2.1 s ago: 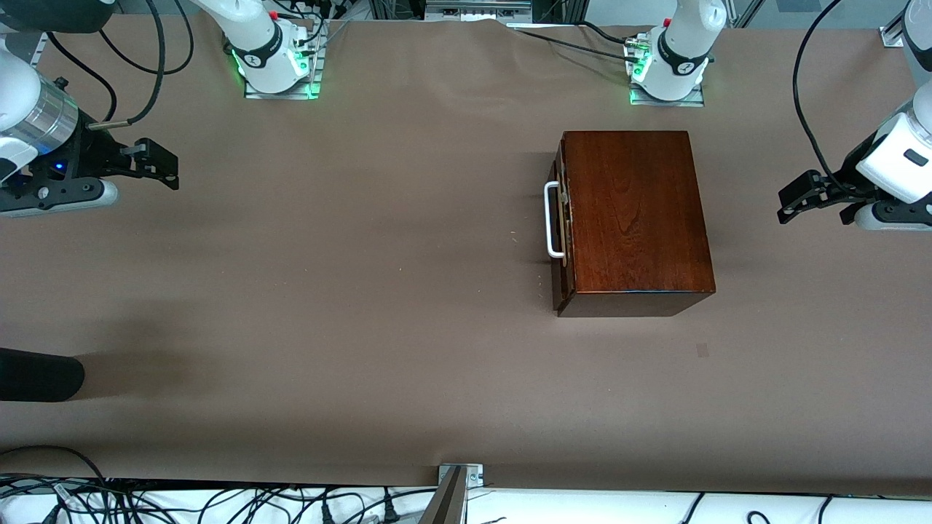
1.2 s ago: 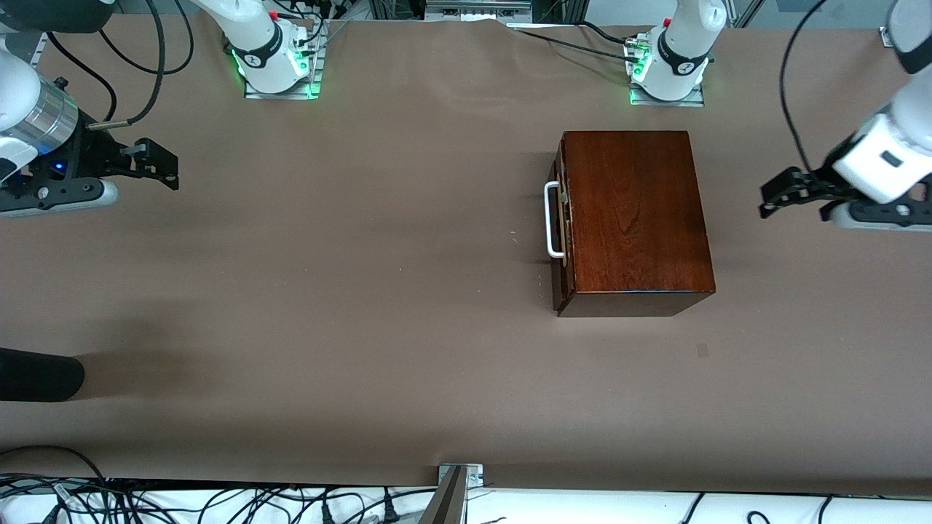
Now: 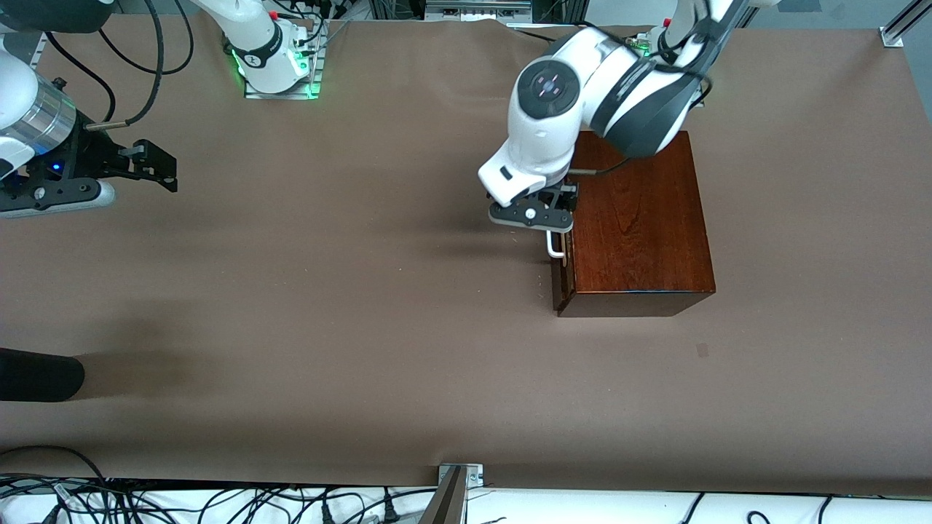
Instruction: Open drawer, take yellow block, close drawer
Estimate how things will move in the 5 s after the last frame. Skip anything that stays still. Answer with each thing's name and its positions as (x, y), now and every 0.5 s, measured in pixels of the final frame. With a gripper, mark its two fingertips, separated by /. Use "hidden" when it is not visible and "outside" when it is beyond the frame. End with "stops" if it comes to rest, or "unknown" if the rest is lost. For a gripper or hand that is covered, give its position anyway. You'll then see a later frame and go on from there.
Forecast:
wooden drawer with white handle: (622, 223) (622, 223) (622, 223) (620, 223) (611, 223) (593, 223) (574, 223) (563, 223) (554, 223) stops
yellow block: hidden hidden hidden hidden (572, 205) (555, 205) (536, 205) (525, 205) (515, 205) stops
robot's left gripper: (508, 201)/(555, 208) (503, 213)/(546, 214) (514, 220)/(554, 219) (511, 221)/(551, 219) (498, 220)/(538, 219) (488, 221)/(527, 219) (458, 215)/(498, 215) (442, 211)/(482, 211) (436, 203)/(478, 202) (496, 198)/(547, 199) (678, 202)/(736, 218)
robot's right gripper: (112, 195)/(173, 187) (111, 195)/(172, 188) (111, 196)/(171, 189) (110, 196)/(170, 190) (109, 199)/(170, 192) (110, 200)/(171, 193) (113, 201)/(173, 194) (113, 201)/(174, 194) (117, 215)/(177, 208) (124, 219)/(183, 212) (188, 202)/(243, 186)

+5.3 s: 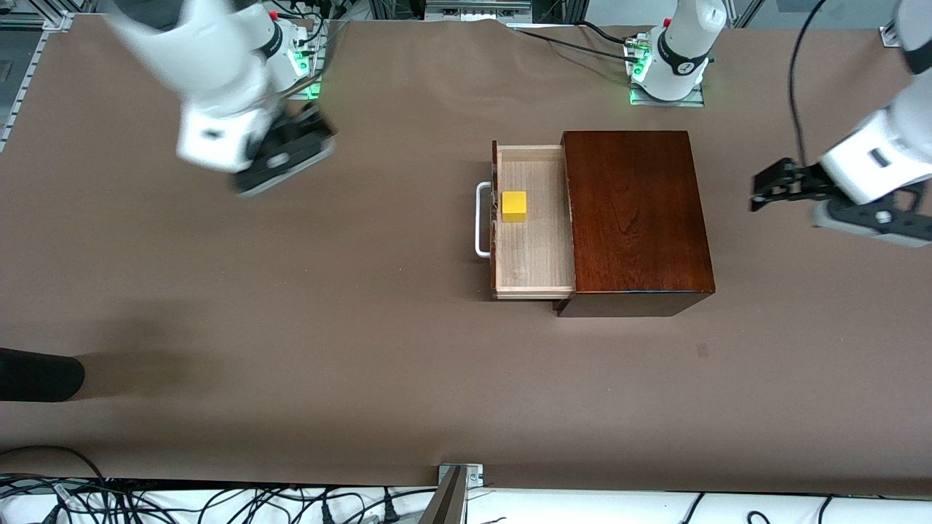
yellow block: (513, 205) (513, 205) (513, 205) (513, 205) (513, 205) (513, 205) (513, 205) (513, 205) (514, 203) (479, 209) (377, 252)
robot's left gripper: (758, 204)/(817, 217) (797, 192)/(857, 198) (810, 197)/(869, 201) (834, 202)/(893, 203) (829, 202)/(889, 204) (824, 203)/(884, 205) (833, 205)/(893, 206) stops
robot's right gripper: (271, 179)/(321, 153) (407, 164)/(436, 127) (503, 183)/(515, 143) (508, 207)/(511, 167) (513, 214)/(512, 176) (517, 217)/(515, 180) (516, 219)/(513, 183) (514, 214)/(513, 193) (518, 214)/(517, 192) (487, 210)/(492, 186) (361, 269)/(381, 245)

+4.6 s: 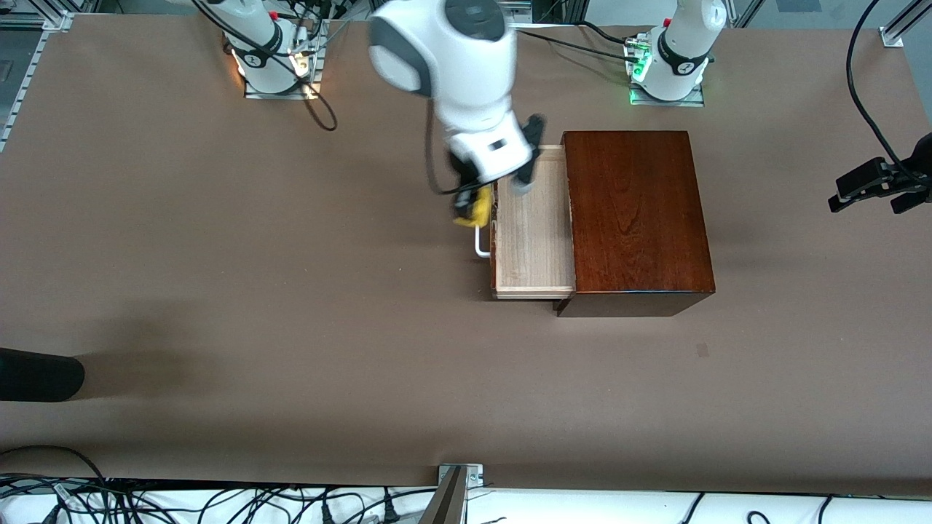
wooden drawer with white handle: (552, 223) (552, 223) (552, 223) (552, 223) (552, 223) (552, 223) (552, 223) (552, 223) (553, 223) (573, 223) (605, 223)
yellow block: (473, 210) (356, 262) (275, 283) (246, 280) (246, 272) (255, 262) stops
robot's left gripper: (833, 204)/(894, 205) (834, 203)/(894, 204) (802, 207)/(857, 211) (667, 218)/(719, 237) (542, 178)/(584, 210) (477, 173)/(494, 217) (452, 196)/(448, 238) (471, 210)/(462, 248) (475, 209)/(467, 247) (502, 210)/(496, 249) (526, 211)/(524, 252)
robot's right gripper: (469, 218)/(476, 194) (339, 275)/(363, 252) (232, 291)/(260, 275) (233, 281)/(258, 274) (233, 274)/(256, 270) (243, 263)/(265, 261) (246, 260)/(270, 258) (207, 270)/(250, 267) (153, 250)/(205, 244) (117, 203)/(175, 196) (114, 204)/(172, 197)

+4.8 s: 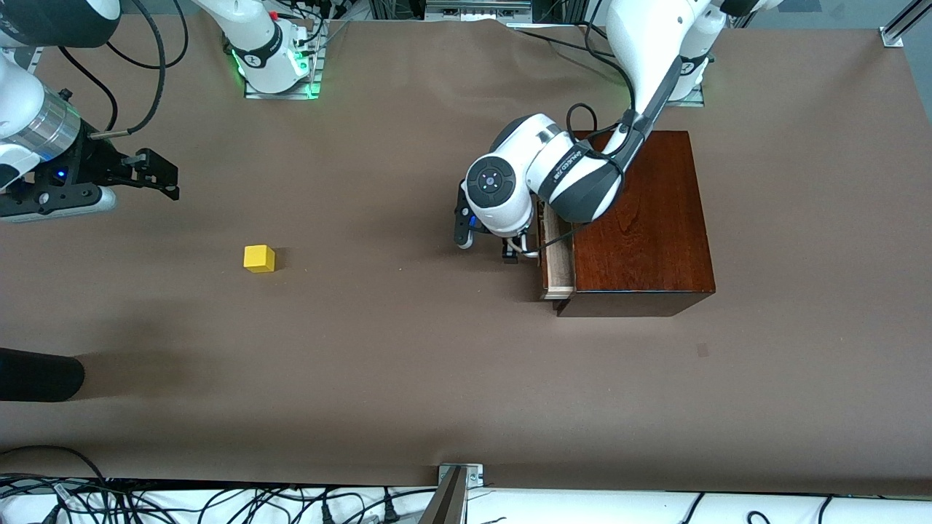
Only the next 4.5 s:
wooden drawer with white handle: (599, 223) (613, 223) (620, 223) stops
robot's left gripper: (519, 212)/(515, 252) (534, 214)/(532, 255) (557, 221)/(556, 262) (560, 222)/(560, 264) (564, 223)/(564, 264) (555, 204)/(557, 249) (586, 180)/(611, 226) (666, 190)/(724, 219) (763, 201)/(828, 208) (777, 197)/(837, 199)

